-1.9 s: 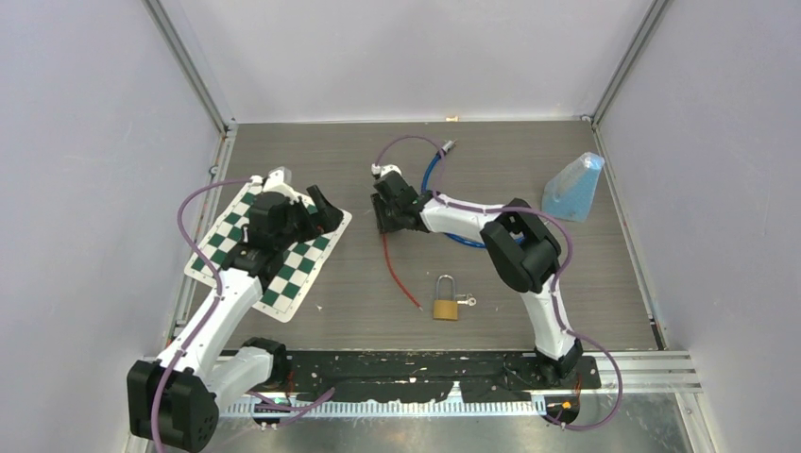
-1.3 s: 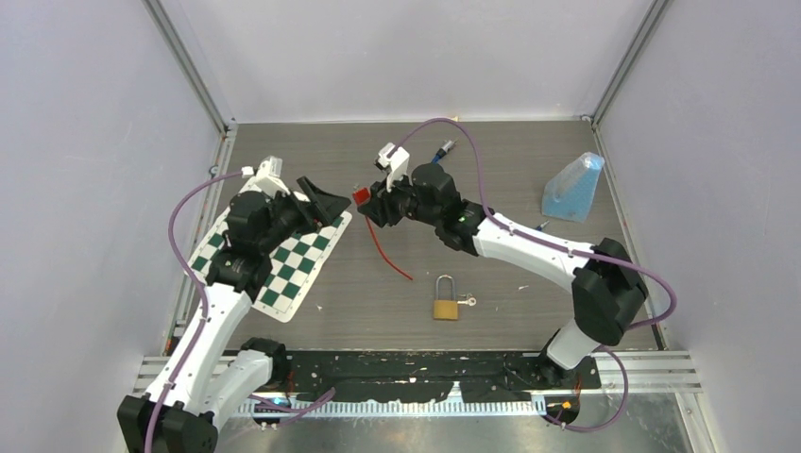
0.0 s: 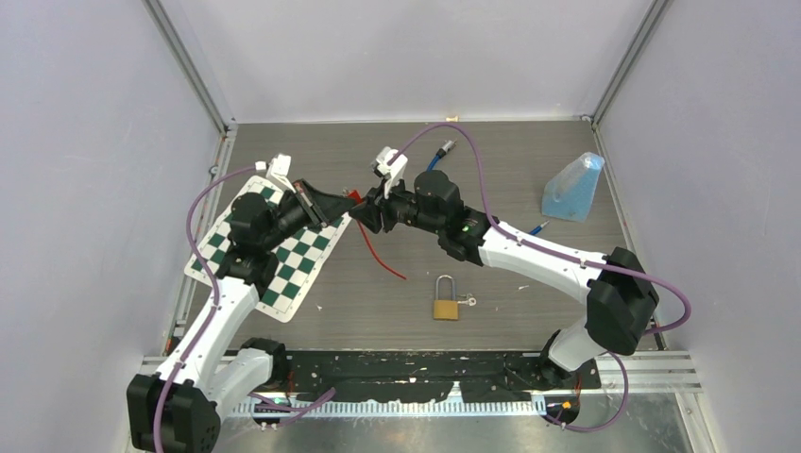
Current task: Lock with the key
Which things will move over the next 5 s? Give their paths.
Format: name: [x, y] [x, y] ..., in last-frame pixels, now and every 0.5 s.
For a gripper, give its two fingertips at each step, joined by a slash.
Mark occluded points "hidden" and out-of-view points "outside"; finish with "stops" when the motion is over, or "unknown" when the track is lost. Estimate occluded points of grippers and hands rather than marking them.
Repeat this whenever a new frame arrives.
red cable lock: [374, 234] [374, 235] [374, 238] [370, 238] [367, 238] [368, 239] [359, 236] [352, 202] [339, 185] [329, 189] [329, 189]
small silver keys: [347, 190] [350, 191] [352, 194] [349, 193] [346, 192] [347, 192] [346, 194] [336, 173] [316, 167] [296, 176] [295, 174]
robot's left gripper: [353, 200]/[354, 200] [355, 199]/[356, 199] [357, 203]/[358, 204] [355, 204]/[359, 208] [353, 202]/[359, 206] [356, 201]/[356, 202] [352, 201]/[353, 203] [343, 176]/[345, 179] [324, 166]/[327, 170] [308, 172]/[311, 176] [308, 170]/[311, 174]
robot's right gripper: [351, 213]/[359, 203] [356, 243]/[369, 223] [352, 231]/[354, 227] [349, 228]/[350, 227] [346, 226]/[347, 225] [345, 229]/[346, 228] [354, 248]/[373, 228] [379, 219]/[395, 226] [382, 214]/[389, 231] [378, 201]/[383, 225] [378, 194]/[379, 213]

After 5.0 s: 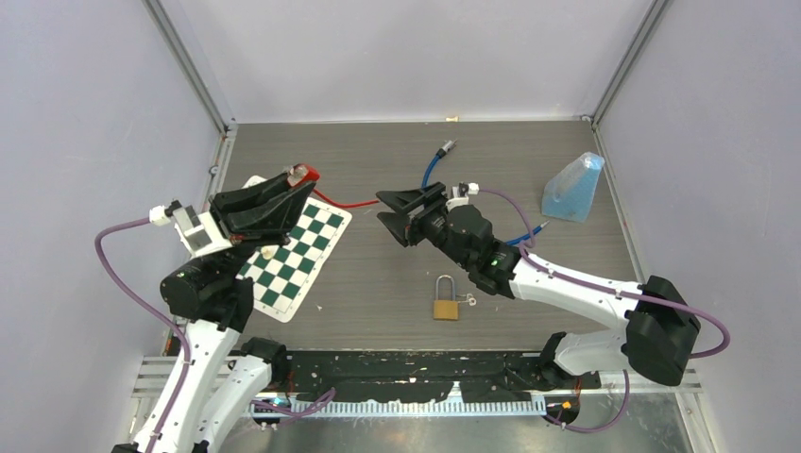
red cable lock: [329, 189] [331, 189] [334, 188] [340, 196] [351, 213] [355, 224] [354, 229] [354, 230] [354, 229] [352, 230] [351, 237]
small silver keys: [295, 174] [296, 171] [298, 168] [314, 160] [342, 167] [356, 181] [357, 188] [357, 189] [356, 188] [354, 191] [353, 199]
robot's left gripper: [308, 170]/[311, 174] [309, 168]/[311, 172] [310, 167]/[313, 171] [322, 161]/[324, 163] [356, 175]/[358, 176] [363, 193]/[364, 194] [362, 199]/[363, 201] [362, 200]/[363, 201] [361, 200]/[362, 201] [361, 200]/[362, 202] [359, 209]/[360, 210]
robot's right gripper: [378, 194]/[380, 213] [367, 196]/[367, 207] [364, 194]/[364, 195] [362, 196]/[363, 196] [366, 233]/[367, 233] [366, 238]/[366, 237] [366, 236]/[366, 235] [364, 235]/[365, 234] [366, 234]/[367, 233] [362, 228]/[363, 227] [360, 231]/[361, 230]

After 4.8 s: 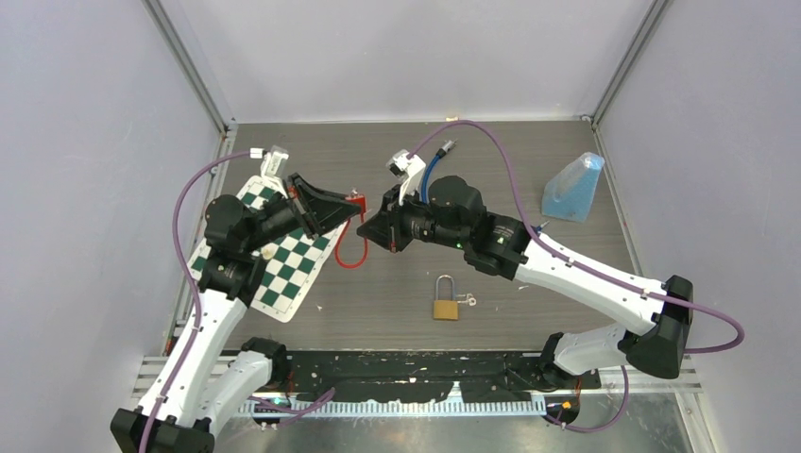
red cable lock: [350, 231] [356, 235] [359, 229] [356, 236] [354, 241] [351, 245] [349, 248] [350, 250] [356, 264] [360, 274] [363, 278]
small silver keys: [353, 194] [356, 197] [360, 192] [363, 201] [366, 210] [367, 216] [368, 221] [367, 223] [372, 233] [376, 240] [380, 245]
robot's left gripper: [360, 204]/[361, 206] [360, 210]/[361, 211] [365, 202]/[366, 202] [366, 210]/[368, 211] [373, 224]/[375, 227] [368, 222]/[370, 224] [369, 229]/[370, 232] [368, 232]/[370, 235] [375, 248]/[376, 251] [381, 257]/[381, 260] [384, 264]/[384, 267]
robot's right gripper: [361, 227]/[362, 227] [362, 233]/[363, 232] [372, 211]/[385, 207] [384, 209]/[403, 203] [371, 208]/[383, 204] [370, 219]/[382, 214] [367, 219]/[373, 217] [366, 221]/[367, 221] [371, 236]/[371, 235] [375, 245]/[375, 243] [379, 252]/[379, 250]

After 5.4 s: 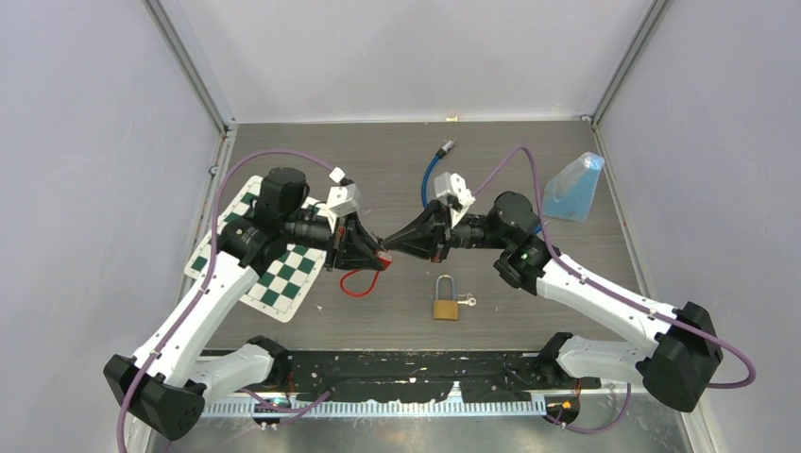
red cable lock: [364, 275] [362, 277] [367, 269] [356, 287] [346, 295] stops
small silver keys: [382, 243] [397, 206] [410, 199] [386, 269] [366, 292] stops
blue cable lock: [476, 203] [476, 203] [476, 203] [476, 203] [476, 203] [476, 203] [476, 203] [476, 209] [476, 215] [470, 222] [460, 230]
robot's left gripper: [385, 261]/[385, 265] [381, 264]/[381, 267] [381, 245]/[383, 247] [364, 263]/[367, 263] [348, 271]/[355, 270] [327, 236]/[346, 235] [296, 216]/[333, 217] [297, 224]/[334, 225] [301, 226]/[338, 229] [326, 234]/[358, 234] [340, 223]/[367, 217]
robot's right gripper: [385, 241]/[385, 240] [399, 199]/[399, 198] [413, 195]/[414, 194] [387, 265]/[388, 265] [366, 288]/[367, 288] [359, 282]/[373, 276] [403, 229]/[434, 217] [424, 229]/[451, 217] [434, 226]/[435, 226] [428, 226]/[430, 225] [423, 230]/[424, 229]

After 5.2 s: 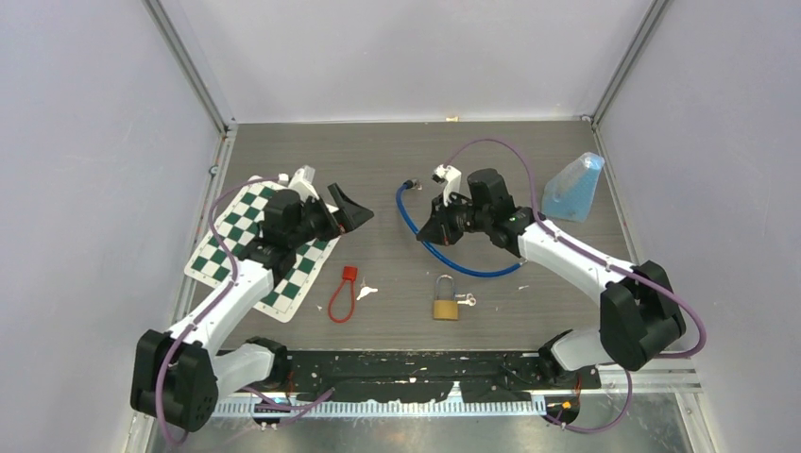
blue cable lock: [457, 233] [449, 239] [443, 243] [439, 240] [437, 234] [434, 229] [430, 223] stops
robot's left gripper: [348, 222]/[371, 212] [375, 231]/[390, 216] [391, 229]/[394, 224] [392, 225]/[393, 224] [395, 225]/[396, 224] [389, 224]/[390, 225] [386, 229]/[390, 230] [351, 194]/[374, 207] [366, 167]/[390, 175] [386, 176]/[398, 181] [393, 178]/[395, 179]
robot's right gripper: [419, 237]/[420, 236] [408, 248]/[409, 247] [402, 267]/[403, 266] [397, 269]/[410, 250] [398, 226]/[419, 215] [376, 201]/[388, 203] [370, 204]/[372, 204] [372, 204]/[374, 203] [369, 216]/[370, 213] [373, 211]/[375, 209] [372, 209]/[375, 205]

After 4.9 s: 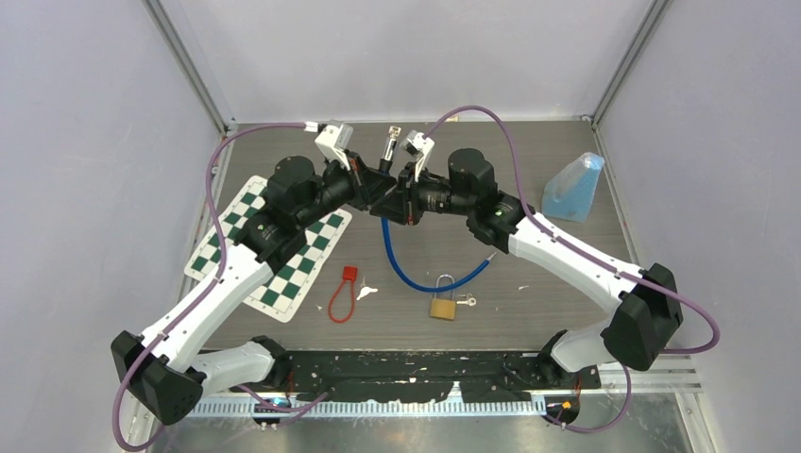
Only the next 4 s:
blue cable lock: [431, 215] [429, 221] [428, 233] [427, 233] [424, 232] [425, 216] [413, 218] [406, 234] [405, 236]
robot's left gripper: [394, 178]/[395, 179] [391, 187]/[392, 188] [387, 198]/[388, 199] [385, 199]/[386, 200] [384, 199]/[385, 199] [385, 186]/[386, 187] [389, 183]/[390, 183] [398, 206]/[399, 207] [397, 213]/[398, 214]
robot's right gripper: [372, 209]/[374, 207] [397, 228]/[420, 215] [466, 259]/[494, 270] [479, 274]/[489, 279] [482, 272]/[483, 273] [486, 214]/[489, 215] [453, 220]/[455, 218] [427, 220]/[429, 218] [430, 215]/[431, 212]

